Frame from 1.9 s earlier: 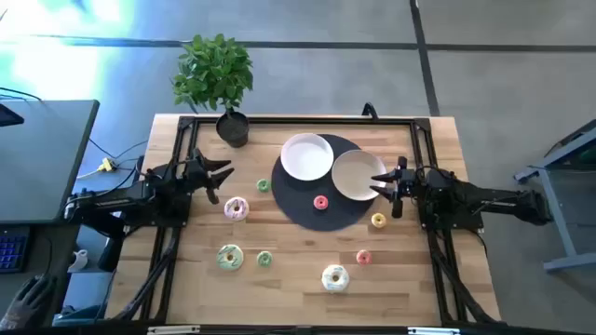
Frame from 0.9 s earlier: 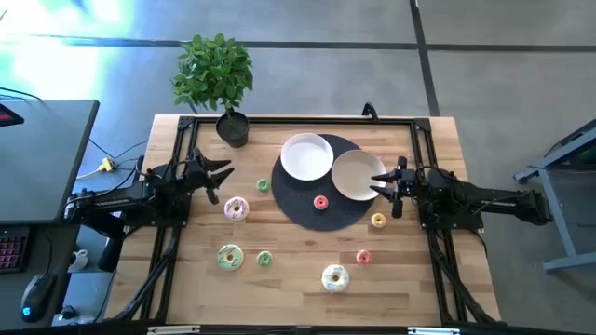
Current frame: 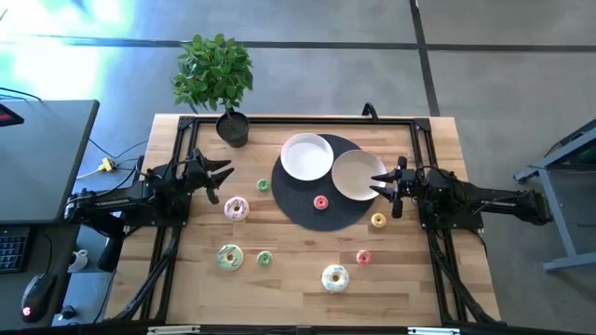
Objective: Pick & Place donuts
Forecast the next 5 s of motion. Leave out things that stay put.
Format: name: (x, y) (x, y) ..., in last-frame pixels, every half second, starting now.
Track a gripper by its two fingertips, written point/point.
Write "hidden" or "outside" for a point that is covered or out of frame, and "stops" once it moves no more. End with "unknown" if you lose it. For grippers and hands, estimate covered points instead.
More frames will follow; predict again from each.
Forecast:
small red donut: (320, 202) (320, 202) (320, 202) (320, 202) (320, 202) (320, 202) (319, 202) (318, 187) (316, 149) stops
robot's left gripper: (232, 162)/(234, 169) (233, 166)/(235, 173) (235, 173)/(237, 179) (237, 184)/(237, 190) (237, 180)/(237, 185) (231, 173)/(230, 180) (229, 172)/(229, 179) (231, 177)/(230, 182) (230, 173)/(230, 179) (237, 174)/(238, 180) (240, 166)/(241, 172)
robot's right gripper: (370, 187)/(371, 179) (370, 187)/(371, 179) (370, 186)/(371, 178) (371, 182)/(372, 174) (351, 187)/(351, 178) (323, 206)/(323, 199) (319, 208)/(319, 202) (315, 198)/(315, 198) (313, 150)/(313, 150) (315, 152)/(316, 151) (311, 151)/(315, 145)

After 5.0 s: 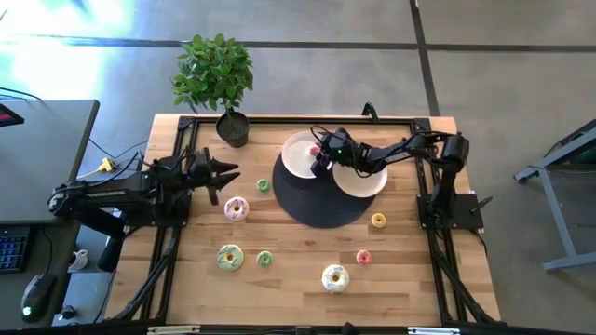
small green donut: (264, 185) (265, 185) (266, 185) (267, 184) (287, 170) (307, 154) (311, 156) (315, 158) (319, 160) (315, 167) (315, 168)
robot's left gripper: (240, 166)/(241, 172) (257, 179)/(259, 185) (262, 185)/(264, 191) (266, 185)/(268, 191) (287, 171)/(287, 172) (306, 156)/(306, 156) (311, 149)/(314, 154) (312, 152)/(316, 160) (308, 153)/(311, 163) (277, 193)/(276, 203) (268, 235)/(265, 245)
robot's right gripper: (311, 151)/(315, 145) (311, 156)/(315, 148) (314, 169)/(317, 161) (316, 171)/(319, 164) (316, 172)/(320, 164) (330, 181)/(334, 175) (331, 205)/(334, 199) (332, 213)/(336, 207) (331, 216)/(335, 211) (320, 226)/(323, 219) (303, 213)/(305, 205)

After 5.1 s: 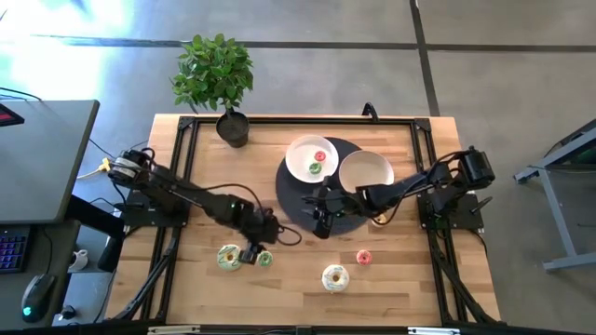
small green donut: (264, 259) (264, 259) hidden hidden (296, 162) hidden hidden hidden hidden (299, 167) hidden
robot's left gripper: (270, 241)/(266, 251) (269, 248)/(266, 258) (275, 231)/(275, 232) (296, 163)/(296, 163) (297, 159)/(297, 160) (295, 153)/(299, 162) (305, 152)/(308, 161) (308, 149)/(312, 158) (300, 147)/(303, 156) (293, 151)/(296, 161) (302, 169)/(304, 179)
robot's right gripper: (303, 211)/(305, 203) (307, 208)/(309, 201) (308, 212)/(310, 204) (329, 228)/(331, 220) (333, 235)/(335, 227) (344, 243)/(346, 235) (331, 178)/(337, 171) (319, 164)/(322, 157) (307, 165)/(310, 158) (319, 174)/(321, 166) (361, 222)/(363, 214)

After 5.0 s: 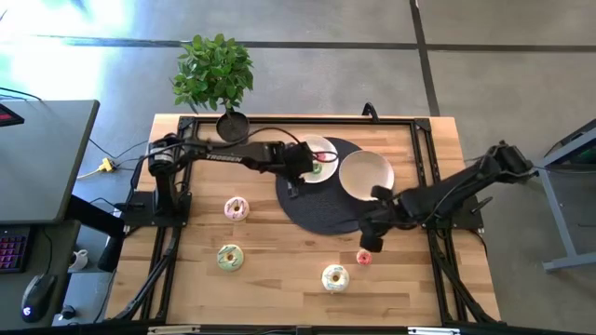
robot's left gripper: (302, 169)/(304, 179) (303, 172)/(305, 183) (298, 166)/(300, 176) (284, 160)/(287, 170) (279, 157)/(282, 167) (282, 156)/(285, 166) (292, 167)/(294, 177) (296, 184)/(298, 194) (304, 188)/(306, 197) (314, 191)/(315, 201) (314, 190)/(315, 200)
robot's right gripper: (361, 222)/(363, 214) (377, 226)/(380, 219) (358, 220)/(359, 218) (328, 153)/(329, 153) (325, 161)/(326, 160) (323, 166)/(325, 164) (324, 169)/(328, 163) (338, 198)/(341, 190) (358, 253)/(360, 244) (362, 258)/(365, 249) (367, 259)/(369, 253)

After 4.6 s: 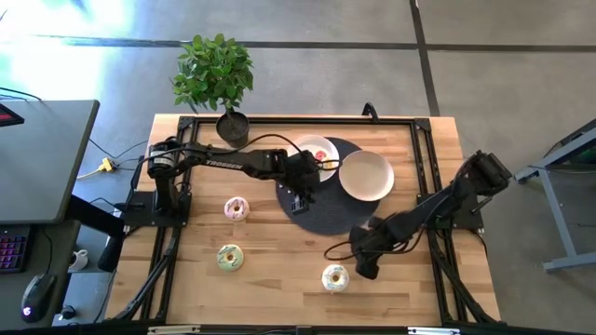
small pink donut: hidden hidden hidden hidden hidden (330, 199) hidden hidden (311, 153) (309, 150) (307, 147)
robot's left gripper: (314, 191)/(315, 201) (314, 190)/(315, 200) (317, 189)/(318, 199) (336, 180)/(337, 190) (341, 177)/(342, 188) (339, 174)/(340, 185) (337, 173)/(339, 184) (301, 149)/(306, 159) (283, 128)/(288, 138) (281, 129)/(286, 140) (278, 131)/(283, 141)
robot's right gripper: (362, 257)/(364, 249) (367, 257)/(369, 250) (370, 261)/(372, 255) (369, 259)/(369, 259) (347, 239)/(347, 239) (331, 189)/(331, 189) (330, 190)/(330, 190) (327, 179)/(327, 179) (311, 153)/(311, 153) (305, 146)/(306, 145) (306, 145)/(310, 140)

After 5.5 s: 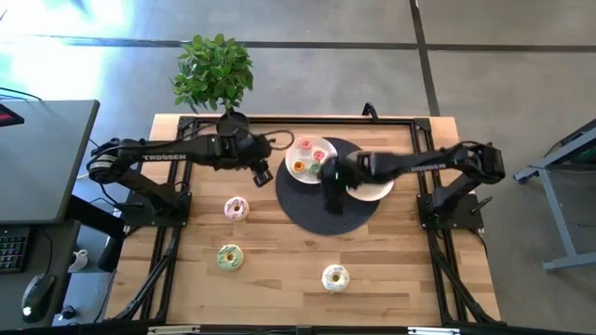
large white donut: (335, 277) (335, 277) (335, 277) (340, 259) (348, 229) (366, 174) (361, 165) (360, 166) stops
robot's left gripper: (261, 151)/(267, 161) (265, 179)/(269, 189) (265, 180)/(269, 190) (271, 185)/(275, 196) stops
robot's right gripper: (321, 194)/(323, 186) (337, 260)/(338, 250) (340, 275)/(341, 266) (341, 271)/(341, 270) (358, 228)/(359, 227) (375, 176)/(376, 176) (368, 168)/(369, 168) (367, 171)/(369, 170) (364, 170)/(366, 169) (363, 173)/(369, 169) (347, 170)/(354, 165)

